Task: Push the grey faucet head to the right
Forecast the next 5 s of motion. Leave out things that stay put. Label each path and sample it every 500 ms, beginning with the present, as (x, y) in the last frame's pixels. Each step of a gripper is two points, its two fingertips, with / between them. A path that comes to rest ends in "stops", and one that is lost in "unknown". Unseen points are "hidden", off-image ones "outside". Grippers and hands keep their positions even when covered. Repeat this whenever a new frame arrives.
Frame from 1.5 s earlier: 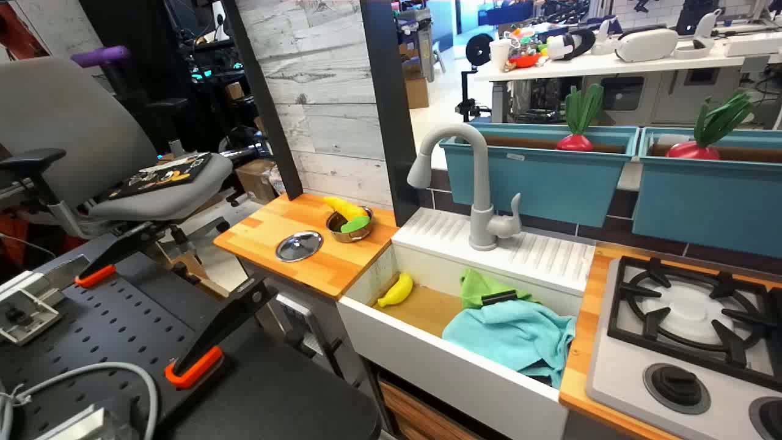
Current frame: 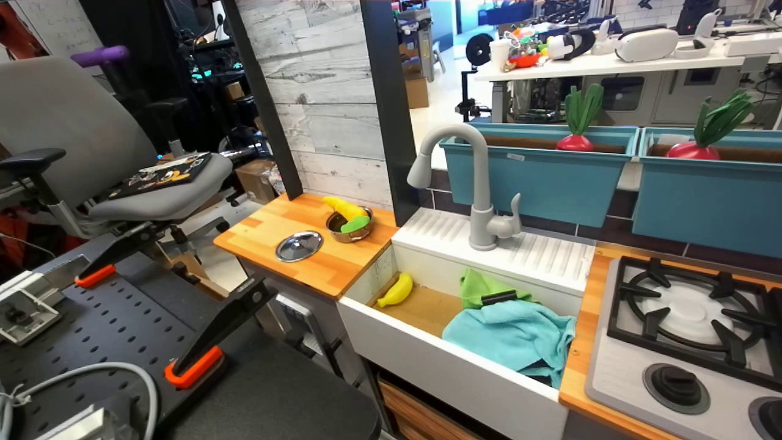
gripper: outside outside (353, 47)/(304, 33) (402, 102)/(364, 75) (426, 129)/(398, 96) (429, 165)/(405, 131) (429, 163)/(406, 129) (424, 163)/(411, 126) (433, 175)/(423, 138) (431, 176)/(426, 157) (429, 172)/(426, 161)

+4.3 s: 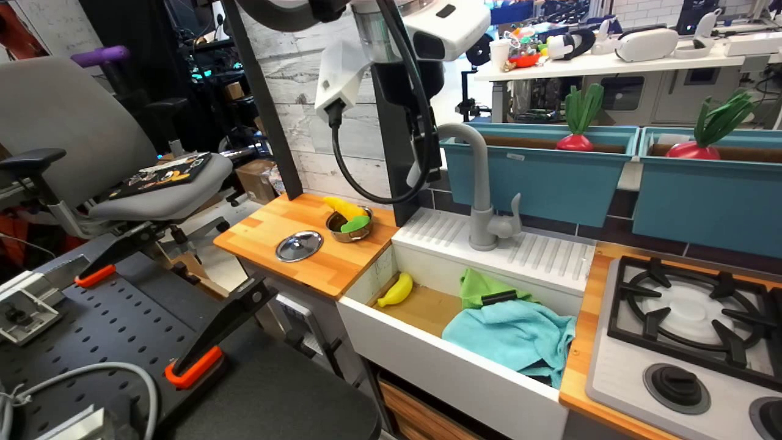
gripper: (432, 181)/(425, 154) (430, 171)/(426, 160) (429, 173)/(425, 162) (432, 177)/(426, 165) (435, 179)/(428, 168) (445, 197)/(428, 167) (449, 205)/(428, 166) (450, 207)/(428, 167) (499, 224)/(467, 173) (543, 239)/(496, 175) (423, 187)/(398, 139)

